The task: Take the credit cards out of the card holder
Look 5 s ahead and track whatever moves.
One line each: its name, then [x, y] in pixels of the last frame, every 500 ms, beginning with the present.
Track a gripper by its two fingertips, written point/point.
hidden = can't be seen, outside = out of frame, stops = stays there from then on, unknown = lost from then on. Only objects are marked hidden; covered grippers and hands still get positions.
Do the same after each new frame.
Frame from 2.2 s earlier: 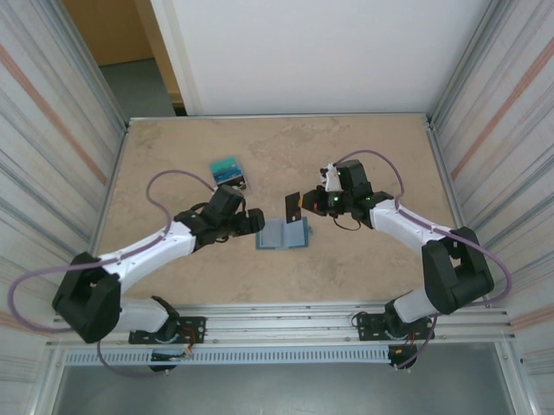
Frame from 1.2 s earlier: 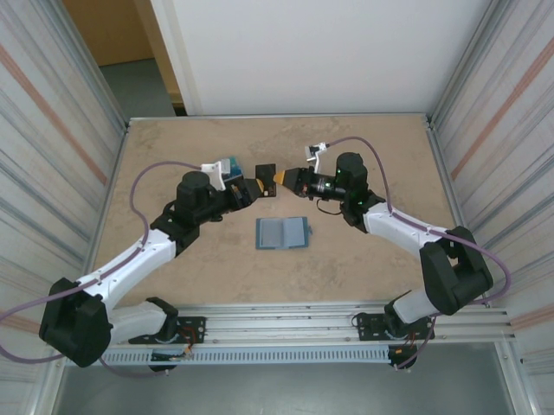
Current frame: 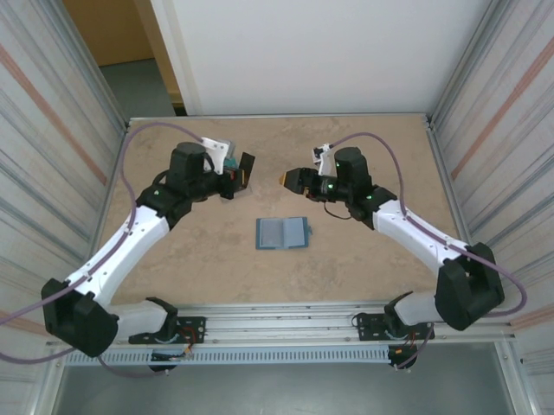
first black credit card: [246, 169] [235, 172] [231, 177] [232, 181] [233, 183] stops
robot's left gripper: [242, 171]/[242, 171] [230, 169]/[230, 169] [227, 169]/[227, 169] [230, 176]/[230, 176] [231, 181]/[231, 181] [233, 182]/[233, 182] [236, 183]/[238, 187] [233, 170]/[237, 176] [207, 164]/[235, 180] [186, 199]/[217, 199] [180, 204]/[211, 200]
robot's right gripper: [281, 179]/[291, 184] [295, 188]/[319, 195] [305, 187]/[332, 195] [309, 185]/[335, 194] [309, 184]/[335, 194] [310, 184]/[335, 193] [309, 185]/[335, 194] [303, 194]/[332, 201] [288, 215]/[306, 213] [261, 237]/[277, 231] [261, 241]/[278, 235]

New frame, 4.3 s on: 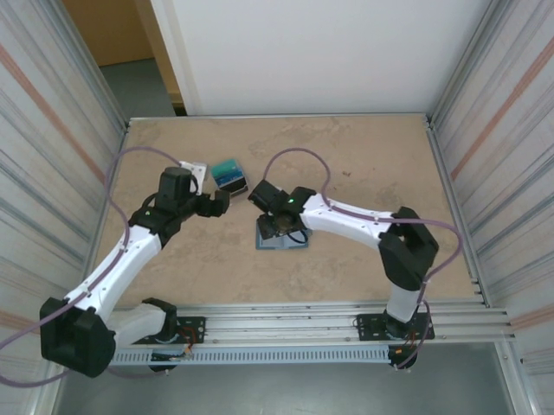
robot's left gripper: [193, 187]/[224, 192] [180, 202]/[211, 199] [180, 205]/[212, 201] [180, 204]/[211, 200] [177, 201]/[209, 197] [178, 201]/[209, 197] [177, 202]/[209, 197] [190, 207]/[223, 206] [217, 226]/[248, 230] [226, 231]/[255, 235] [227, 234]/[256, 239]
robot's right gripper: [267, 229]/[284, 224] [261, 240]/[278, 233] [260, 242]/[278, 236] [265, 239]/[275, 235] [271, 233]/[280, 229] [284, 232]/[293, 229] [293, 233]/[303, 230] [299, 227]/[308, 224] [284, 219]/[292, 219] [274, 226]/[280, 226] [277, 230]/[283, 231]

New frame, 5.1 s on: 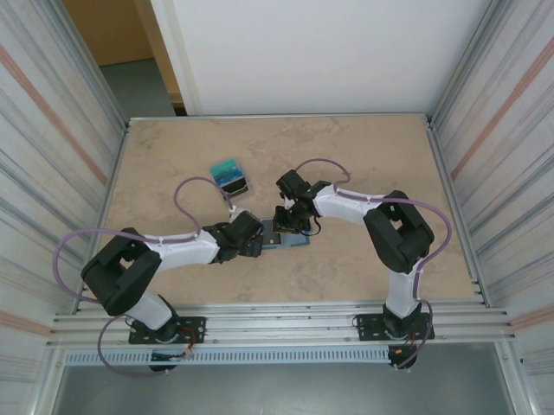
robot's left gripper: [227, 234]/[256, 239] [227, 234]/[256, 239] [227, 234]/[256, 239] [227, 233]/[256, 239] [227, 233]/[256, 239] [227, 233]/[256, 239] [227, 233]/[256, 239] [227, 233]/[256, 239] [227, 233]/[256, 239] [227, 233]/[256, 239] [230, 220]/[260, 224]

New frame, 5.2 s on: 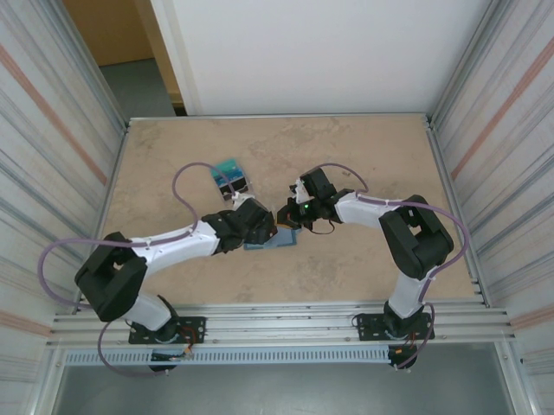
second black credit card: [267, 226] [269, 228] [274, 226] [281, 216] [274, 198] [263, 188] [254, 178] [249, 174] [244, 169] [237, 169] [235, 178]
robot's left gripper: [230, 221]/[260, 225] [224, 230]/[254, 232] [226, 231]/[256, 232] [221, 229]/[252, 230] [232, 196]/[257, 191] [247, 183]/[260, 179] [253, 179]/[255, 179] [249, 170]/[249, 170] [238, 163]/[238, 163] [236, 168]/[237, 168] [233, 177]/[233, 178]
robot's right gripper: [275, 222]/[276, 223] [272, 225]/[274, 226] [272, 228]/[273, 228] [285, 217]/[286, 217] [277, 195]/[278, 196] [263, 181]/[263, 181] [260, 180]/[260, 180] [263, 182]/[268, 188] [280, 190]/[295, 194] [283, 202]/[301, 205] [283, 205]/[301, 208]

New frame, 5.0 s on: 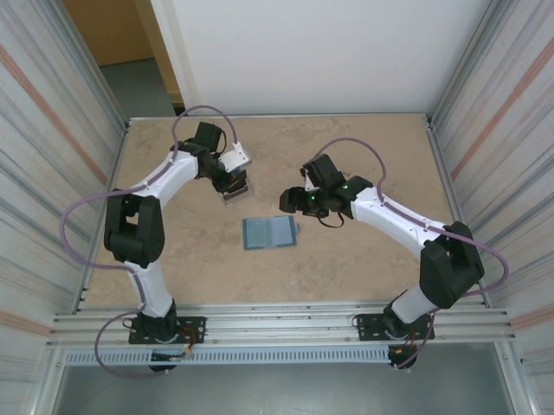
robot's left gripper: [233, 177]/[233, 178] [234, 183]/[234, 183] [235, 186]/[235, 186] [237, 188]/[237, 188] [232, 187]/[236, 191] [216, 159]/[233, 174] [185, 173]/[218, 179] [168, 194]/[202, 192] [161, 203]/[193, 196] stops
robot's right gripper: [283, 205]/[301, 208] [283, 205]/[301, 208] [282, 205]/[301, 208] [281, 207]/[299, 209] [279, 208]/[297, 210] [274, 222]/[291, 220] [261, 235]/[278, 229] [249, 242]/[265, 234] [245, 239]/[261, 230] [249, 242]/[263, 234] [259, 246]/[271, 240]

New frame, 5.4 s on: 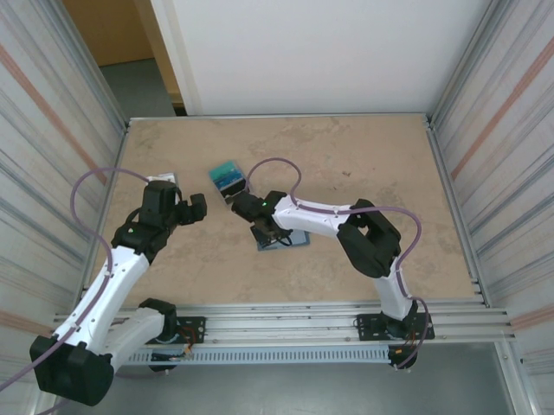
robot's left gripper: [164, 204]/[196, 197] [164, 204]/[197, 197] [177, 202]/[209, 199] [195, 208]/[228, 208] [220, 226]/[250, 229] [227, 232]/[256, 236] [227, 233]/[257, 236] [227, 234]/[256, 237] stops
robot's right gripper: [267, 239]/[278, 233] [275, 231]/[287, 225] [294, 225]/[303, 222] [298, 228]/[302, 226] [291, 219]/[296, 219] [280, 225]/[285, 225] [276, 230]/[282, 231] [274, 232]/[280, 233] [274, 232]/[279, 233] [270, 232]/[274, 233] [268, 231]/[272, 232]

